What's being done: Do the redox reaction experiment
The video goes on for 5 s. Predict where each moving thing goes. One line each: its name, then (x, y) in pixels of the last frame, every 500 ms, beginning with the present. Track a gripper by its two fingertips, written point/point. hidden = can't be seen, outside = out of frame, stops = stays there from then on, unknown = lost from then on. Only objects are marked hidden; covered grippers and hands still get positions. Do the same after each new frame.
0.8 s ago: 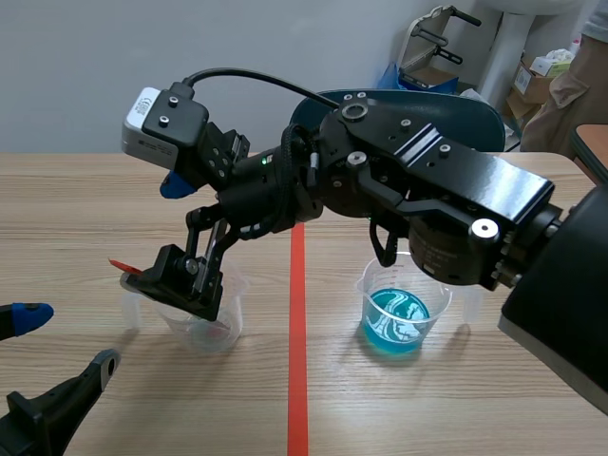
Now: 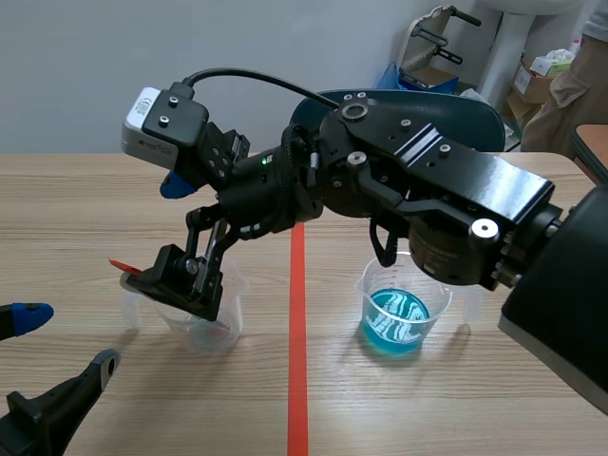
metal spoon with red handle: (171, 297) (171, 297) (171, 297) (171, 297) (173, 294) (171, 315) stops
robot's left gripper: (46, 316)/(104, 351) (46, 316)/(104, 351) (46, 316)/(104, 351) (46, 316)/(104, 351) (46, 316)/(104, 351) (46, 316)/(104, 351) (46, 316)/(104, 351) (46, 316)/(104, 351) (46, 316)/(104, 351) outside/(43, 341) outside
robot's right gripper: (131, 272)/(169, 192) (131, 272)/(169, 192) (131, 272)/(169, 192) (131, 272)/(169, 192) (127, 261)/(170, 184) (137, 261)/(194, 173) (273, 262)/(343, 182) (343, 282)/(425, 192) (344, 287)/(426, 196) stops

